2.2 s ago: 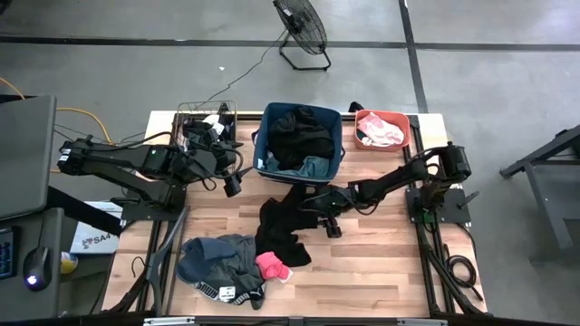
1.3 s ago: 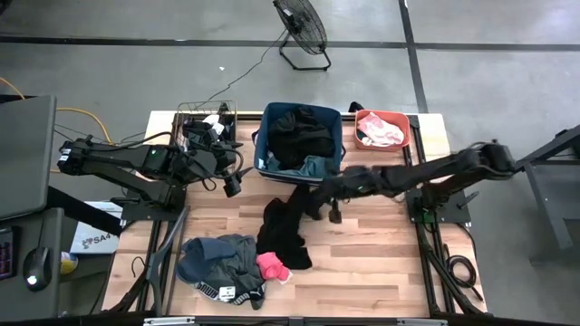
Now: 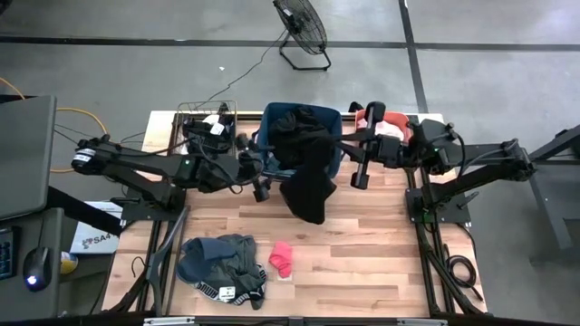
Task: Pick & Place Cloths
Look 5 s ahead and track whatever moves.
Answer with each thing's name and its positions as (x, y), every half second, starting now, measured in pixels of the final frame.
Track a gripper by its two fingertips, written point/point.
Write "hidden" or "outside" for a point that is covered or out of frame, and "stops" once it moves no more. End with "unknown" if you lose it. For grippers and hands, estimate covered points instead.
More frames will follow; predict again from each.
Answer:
black garment: (310, 182) (314, 179) (318, 176) (321, 173) (318, 170) (317, 163) (312, 177) (309, 176) (307, 165) (304, 160) (304, 156)
robot's left gripper: (275, 148)/(284, 171) (295, 157)/(296, 183) (312, 166)/(311, 190) (316, 170)/(317, 191) (317, 180)/(317, 180) (313, 179)/(313, 179) (311, 174)/(311, 174) (311, 159)/(311, 159) (311, 152)/(311, 152) (309, 150)/(309, 155) (285, 126)/(288, 152)
robot's right gripper: (329, 138)/(329, 138) (327, 141)/(327, 141) (327, 127)/(327, 127) (328, 125)/(328, 125) (328, 125)/(328, 125) (336, 108)/(344, 96) (335, 146)/(341, 123) (313, 176)/(314, 155) (303, 176)/(306, 158) (309, 161)/(309, 160) (314, 157)/(314, 157)

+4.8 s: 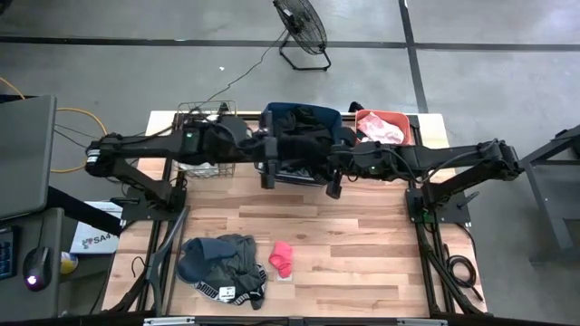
black garment: (304, 157) (304, 154) (309, 135) (315, 117) (313, 124) (313, 127) (313, 128) (309, 123) (277, 111) (238, 107) (216, 112)
robot's left gripper: (301, 141)/(301, 159) (271, 125)/(276, 151) (281, 133)/(284, 157) (292, 133)/(295, 156) (302, 123)/(309, 146) (307, 124)/(313, 145) (309, 134)/(310, 135) (304, 129)/(304, 129) (275, 109)/(275, 109) (224, 106)/(224, 107) (208, 113)/(208, 114)
robot's right gripper: (312, 159)/(312, 159) (311, 152)/(311, 152) (311, 134)/(311, 134) (317, 115)/(317, 115) (311, 124)/(311, 124) (307, 135)/(307, 135) (307, 136)/(307, 135) (315, 132)/(323, 116) (330, 136)/(341, 115) (331, 139)/(342, 119) (331, 139)/(342, 120)

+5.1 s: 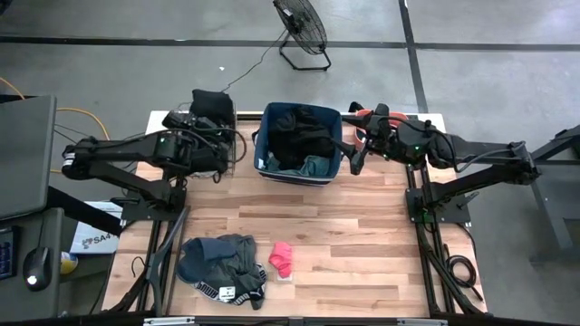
black garment: (213, 113) (199, 120) (206, 139) stops
robot's left gripper: (206, 115)/(206, 115) (196, 121)/(196, 121) (201, 133)/(201, 133) (205, 145)/(205, 145) (210, 148)/(212, 149) (199, 139)/(207, 146) (213, 121)/(214, 122) (206, 126)/(206, 126) (202, 136)/(202, 136) (200, 120)/(200, 120) (212, 134)/(212, 134)

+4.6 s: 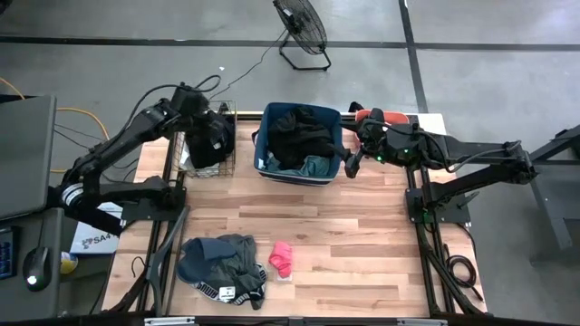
slate blue cloth: (201, 257) (201, 257) (201, 257) (201, 257) (201, 257) (201, 257) (201, 257) (201, 258) (206, 259) (223, 249) (249, 223)
robot's left gripper: (211, 119)/(211, 119) (211, 138)/(211, 138) (208, 128)/(208, 128) (209, 158)/(212, 163) (209, 193)/(209, 201) (202, 214)/(200, 223) (202, 230)/(198, 239) (202, 236)/(198, 245) (208, 240)/(207, 241) (217, 234)/(217, 234) (245, 198)/(245, 198)
robot's right gripper: (328, 144)/(339, 125) (329, 145)/(339, 126) (329, 145)/(339, 127) (329, 146)/(340, 128) (330, 148)/(341, 129) (331, 149)/(341, 130) (330, 151)/(340, 132) (330, 151)/(340, 132) (330, 151)/(340, 132) (330, 151)/(340, 133) (320, 161)/(328, 142)

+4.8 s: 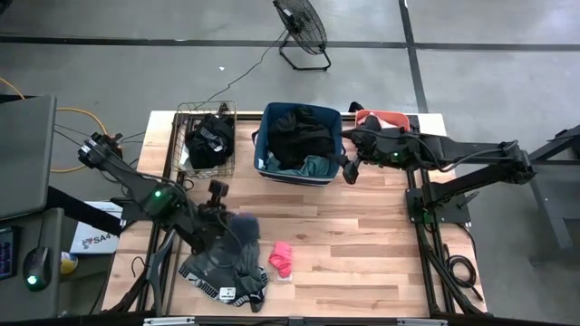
slate blue cloth: (239, 235) (264, 207) (288, 179) (292, 182) (289, 189) (289, 182) (325, 148) (358, 129) (376, 130) (382, 129) (383, 130)
robot's left gripper: (233, 216)/(233, 216) (260, 175)/(260, 175) (284, 166)/(284, 166) (295, 168)/(295, 168) (294, 169)/(294, 169) (294, 163)/(293, 173) (279, 143)/(283, 166) (278, 145)/(281, 168) (276, 147)/(279, 169) (273, 149)/(276, 171) (271, 150)/(274, 172)
robot's right gripper: (328, 153)/(338, 135) (306, 177)/(310, 155) (299, 181)/(302, 157) (293, 189)/(293, 166) (295, 181)/(295, 179) (297, 173)/(297, 173) (325, 142)/(325, 142) (369, 115)/(369, 115) (400, 110)/(401, 110) (404, 111)/(404, 111) (387, 117)/(387, 117)

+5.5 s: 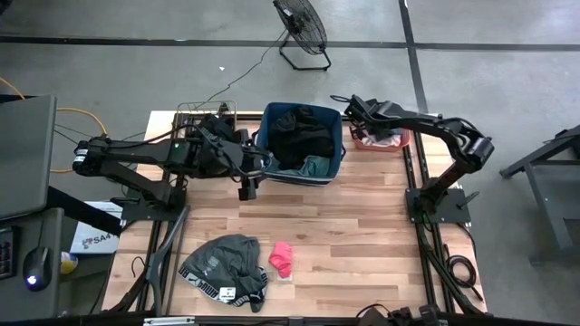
robot's left gripper: (269, 153)/(271, 174) (268, 153)/(271, 175) (268, 153)/(271, 175) (268, 153)/(271, 175) (268, 153)/(271, 175) (268, 153)/(271, 175) (267, 154)/(269, 175) (266, 154)/(269, 175) (265, 155)/(268, 176) (253, 160)/(257, 180) (245, 168)/(249, 186)
robot's right gripper: (379, 124)/(379, 124) (376, 132)/(376, 132) (371, 129)/(377, 128) (373, 122)/(384, 120) (382, 123)/(392, 121) (384, 133)/(393, 131) (381, 135)/(390, 134) (386, 121)/(395, 120) (371, 125)/(379, 121) (344, 175)/(347, 166) (331, 219)/(330, 208)

